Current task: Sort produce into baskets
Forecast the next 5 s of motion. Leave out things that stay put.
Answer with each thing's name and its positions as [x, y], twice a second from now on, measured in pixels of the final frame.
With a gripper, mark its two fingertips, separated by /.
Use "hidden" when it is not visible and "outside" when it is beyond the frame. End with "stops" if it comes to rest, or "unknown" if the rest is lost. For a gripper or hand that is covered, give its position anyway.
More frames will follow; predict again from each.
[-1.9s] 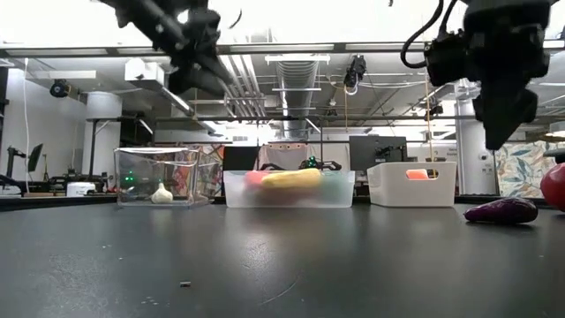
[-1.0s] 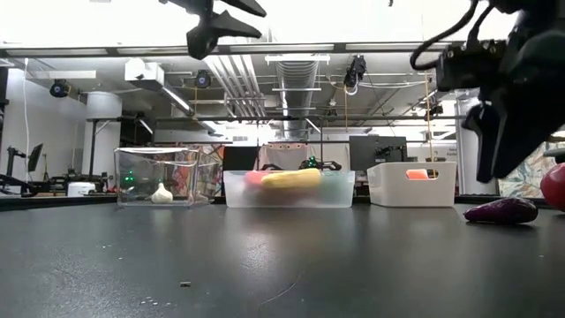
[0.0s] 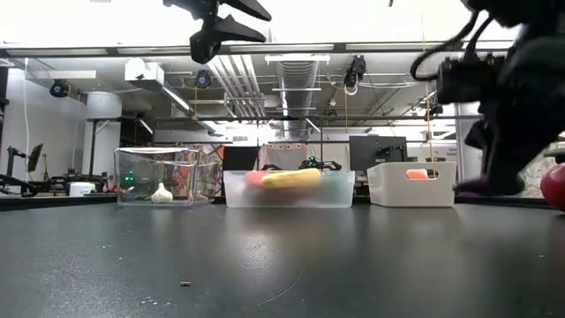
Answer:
purple eggplant: [490, 185] [406, 64] [376, 0] hidden hidden hidden hidden hidden hidden [183, 117] [180, 136]
left gripper: [266, 40]/[271, 19] [305, 0]/[307, 0] [343, 0]/[341, 0] outside outside outside outside outside outside [183, 114]/[188, 111] [180, 130]/[192, 126]
right gripper: [483, 187]/[493, 193] [395, 71]/[402, 69] [371, 0]/[375, 0] outside outside outside outside [356, 0]/[366, 0] [360, 2]/[369, 0] [366, 6]/[373, 0] [399, 37]/[408, 23]

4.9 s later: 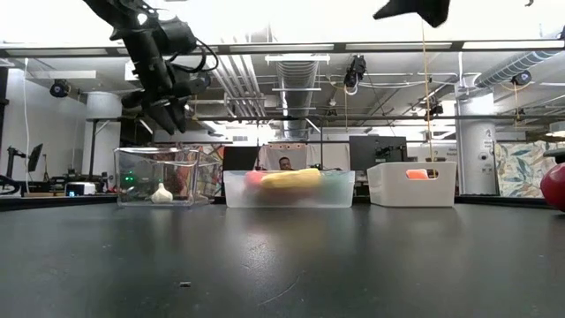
purple eggplant: [178, 120] [186, 200] stops
red pomegranate: [560, 187] [560, 187] [560, 187] [559, 187] [558, 186] [530, 171] [430, 128] [421, 152] [421, 172] [423, 177] [424, 177]
left gripper: [172, 134]/[184, 133] [213, 112]/[224, 99] [223, 106]/[237, 93] [224, 105]/[239, 92] [225, 105]/[240, 91] [228, 101]/[242, 86] [234, 80]/[247, 65] [233, 66]/[245, 49] [231, 64]/[242, 45] outside outside
right gripper: [373, 18]/[380, 0] [501, 117]/[521, 117] [522, 147]/[540, 140] [544, 171]/[556, 160] [558, 186]/[563, 173] [526, 169]/[541, 157] [419, 122]/[441, 113] [410, 146]/[431, 139] [405, 149]/[428, 145] [375, 71]/[393, 86] [376, 11]/[382, 14]

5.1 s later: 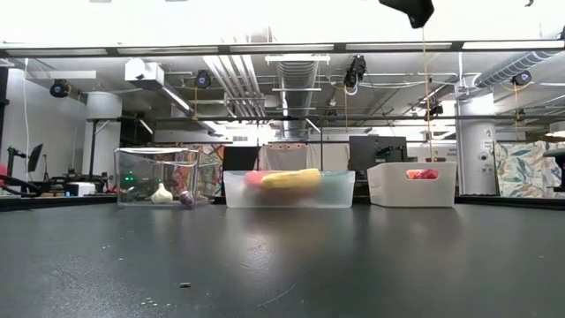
left gripper: outside [152, 0]/[141, 0] [143, 7]/[119, 0] [132, 13]/[110, 0] [142, 51]/[122, 35] [146, 61]/[125, 45] [147, 67]/[128, 53] [148, 71]/[129, 56] [149, 75]/[129, 60] stops
right gripper: [379, 1]/[381, 0] [399, 39]/[426, 2] [427, 37]/[462, 0] [440, 33]/[479, 1] [437, 49]/[476, 14] [437, 50]/[475, 13] [438, 67]/[471, 49] [436, 76]/[465, 58] [433, 84]/[460, 66] [432, 91]/[456, 72] [432, 91]/[456, 72]

